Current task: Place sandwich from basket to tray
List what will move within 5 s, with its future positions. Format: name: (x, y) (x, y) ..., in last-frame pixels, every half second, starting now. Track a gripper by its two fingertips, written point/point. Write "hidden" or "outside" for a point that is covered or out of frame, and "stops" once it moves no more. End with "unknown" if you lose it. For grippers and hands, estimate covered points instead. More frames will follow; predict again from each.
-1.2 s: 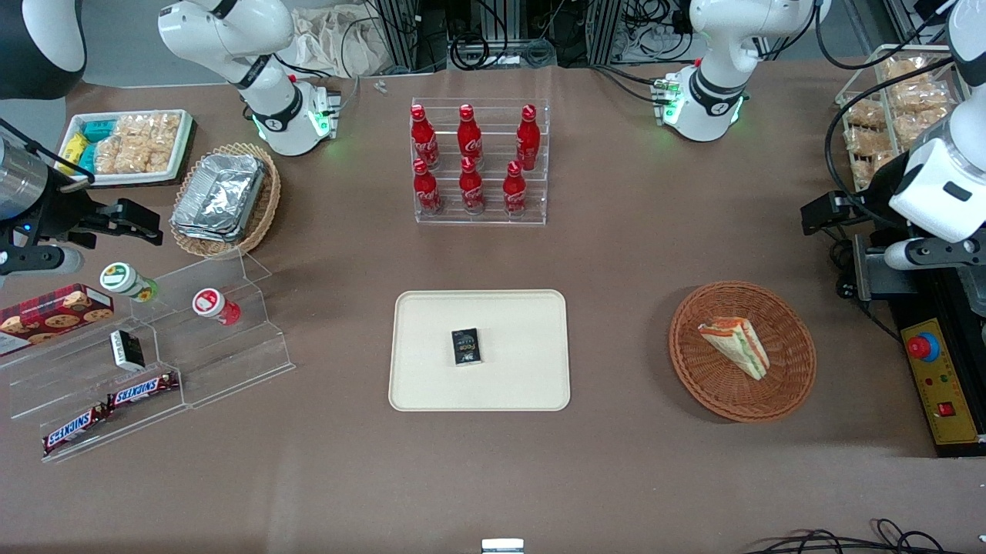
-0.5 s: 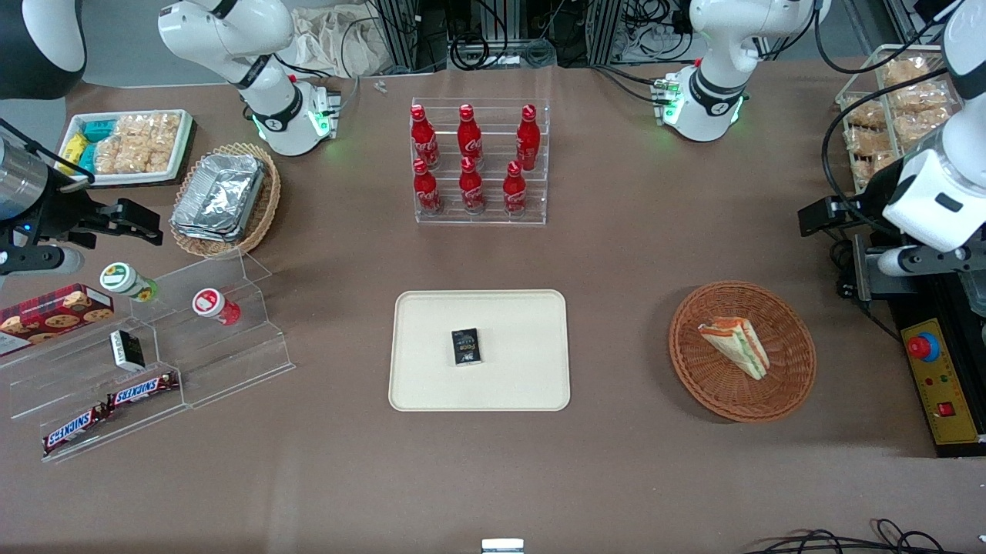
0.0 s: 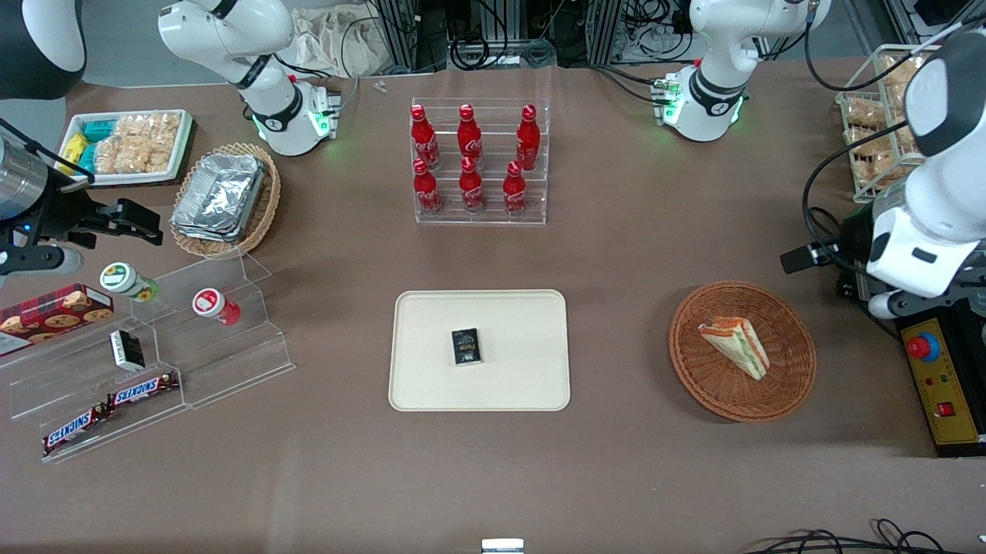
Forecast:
wrapped triangular sandwich: (738, 345) (738, 345) (738, 345) (738, 345) (740, 346) (741, 346) (702, 314) (658, 294) (598, 315) (555, 332) (545, 340)
gripper: (789, 277)/(842, 258) (769, 302)/(811, 277) (748, 330)/(780, 301) (733, 349)/(761, 320) (727, 351)/(751, 325) (735, 347)/(745, 337) (747, 297)/(755, 292) (650, 277)/(660, 275) (581, 289)/(591, 289) (547, 321)/(556, 322) (539, 329)/(551, 330)

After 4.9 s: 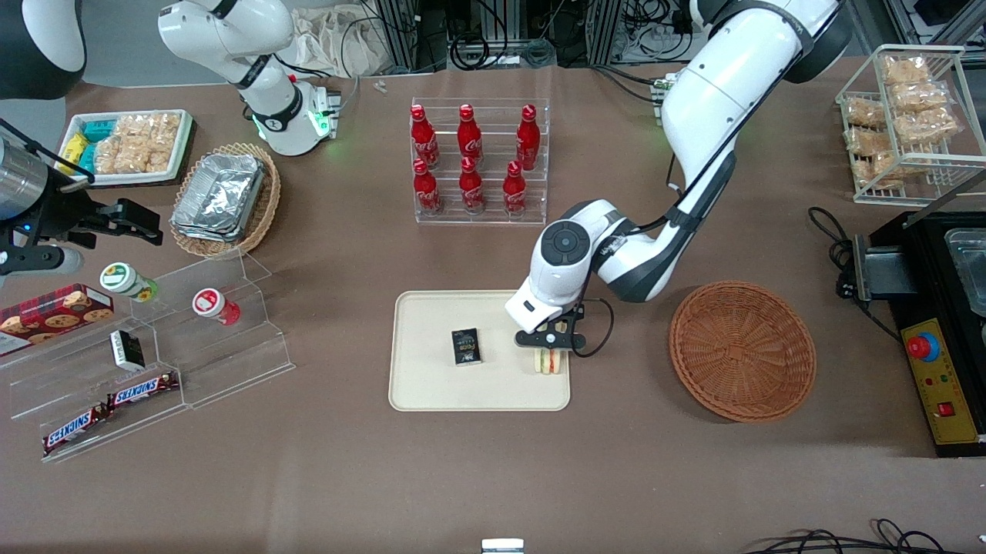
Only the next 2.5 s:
gripper: (540, 329)/(549, 329) (533, 332)/(567, 332) (567, 332)/(615, 329) (661, 324)/(717, 322) (741, 274)/(803, 271) (777, 218)/(840, 216)

